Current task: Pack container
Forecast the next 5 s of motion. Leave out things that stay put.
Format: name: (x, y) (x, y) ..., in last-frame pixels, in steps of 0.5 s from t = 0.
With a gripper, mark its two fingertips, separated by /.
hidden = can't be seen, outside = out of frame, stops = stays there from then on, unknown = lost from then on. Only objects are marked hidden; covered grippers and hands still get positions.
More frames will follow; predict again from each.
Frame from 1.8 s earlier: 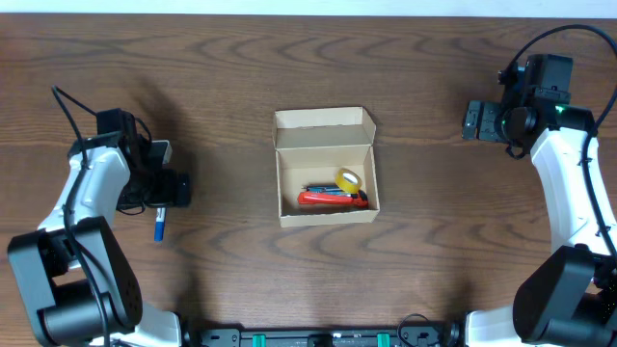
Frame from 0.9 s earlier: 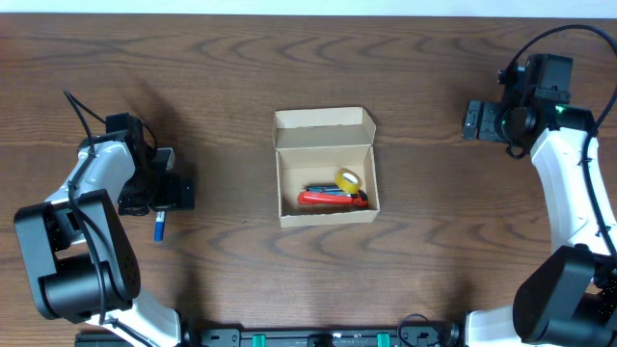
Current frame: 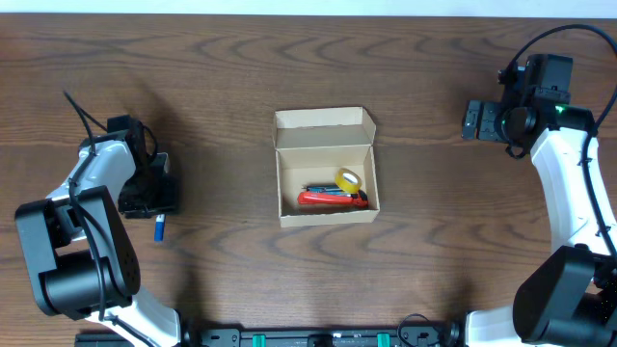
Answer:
white marker with blue cap: (161, 205) (164, 204) (228, 151) (289, 169) (307, 181) (318, 190) stops
robot's left gripper: (153, 215)/(175, 212) (167, 213)/(168, 212) (230, 155)/(232, 156) (315, 182)/(315, 183) (319, 171)/(319, 172) (315, 183)/(315, 185) (312, 179)/(315, 199) (296, 125)/(314, 150) (246, 124)/(247, 124) (249, 130)/(250, 130) (249, 151)/(250, 151)
robot's right gripper: (468, 122)/(517, 128) (468, 122)/(517, 128) (468, 122)/(517, 128) (467, 123)/(517, 129) (467, 123)/(517, 128) (467, 123)/(517, 128) (467, 123)/(517, 128) (460, 127)/(503, 132) (456, 131)/(456, 131) (415, 148)/(415, 148) (388, 150)/(388, 150)

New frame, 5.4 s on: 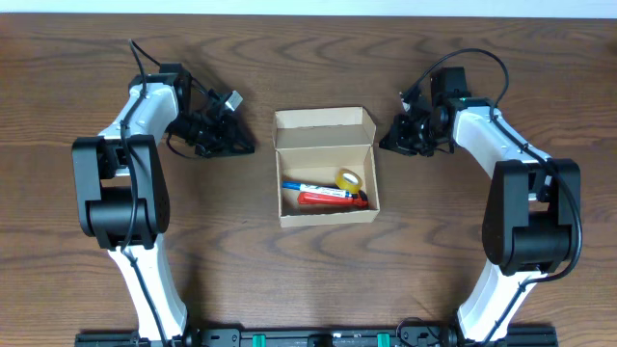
cardboard box with hinged lid: (326, 168) (326, 168) (326, 168) (325, 165) (324, 159) (321, 153) (322, 148) (327, 157) (330, 175) (330, 186) (330, 186)
robot's left gripper: (251, 150)/(252, 150) (256, 157)/(257, 157) (270, 149)/(271, 149) (280, 148)/(281, 148) (281, 140)/(282, 140) (280, 144)/(280, 143) (277, 126)/(277, 125) (285, 128)/(285, 128) (285, 133)/(285, 133) (258, 176)/(262, 177) (195, 132)/(219, 138)
robot's right gripper: (383, 145)/(383, 145) (379, 146)/(379, 146) (373, 141)/(373, 141) (364, 130)/(364, 130) (361, 128)/(361, 128) (351, 121)/(351, 121) (348, 120)/(348, 120) (347, 121)/(347, 121) (351, 132)/(351, 132) (360, 138)/(362, 138) (399, 113)/(406, 113)

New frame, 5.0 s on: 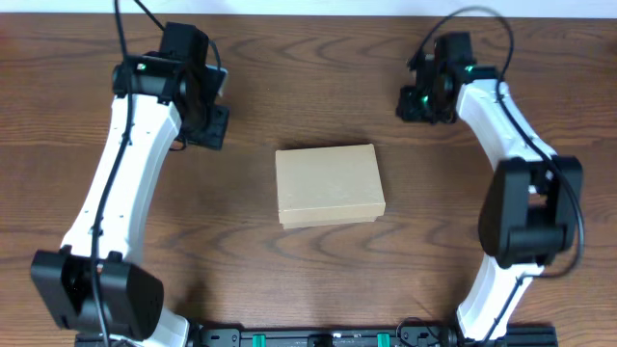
robot's left gripper: (195, 132)/(219, 138) (174, 160)/(205, 163) (171, 186)/(205, 187) (169, 185)/(206, 185) (169, 184)/(207, 185) (162, 183)/(213, 184) (142, 154)/(195, 152) (128, 164)/(180, 154) (140, 226)/(191, 215) (142, 230)/(193, 219) (144, 252)/(194, 240)
robot's right gripper: (399, 113)/(406, 113) (380, 105)/(389, 104) (347, 166)/(347, 166) (352, 192)/(352, 192) (348, 201)/(348, 201) (346, 192)/(349, 192) (407, 107)/(452, 119) (503, 114)/(547, 137) (466, 196)/(507, 214) (454, 213)/(500, 229) (453, 216)/(499, 232)

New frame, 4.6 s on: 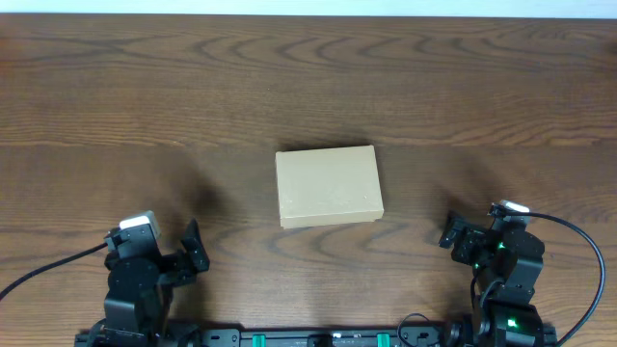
robot's left gripper: (142, 233)/(193, 222) (144, 257)/(194, 246) (144, 266)/(194, 255) (144, 266)/(194, 255) (144, 266)/(194, 255) (144, 266)/(194, 255) (144, 266)/(194, 255) (144, 266)/(194, 255) (142, 213)/(193, 204) (135, 197)/(187, 190) (134, 200)/(187, 194)
robot's right gripper: (454, 213)/(500, 229) (453, 216)/(499, 232) (434, 214)/(481, 221) (427, 191)/(478, 192) stops

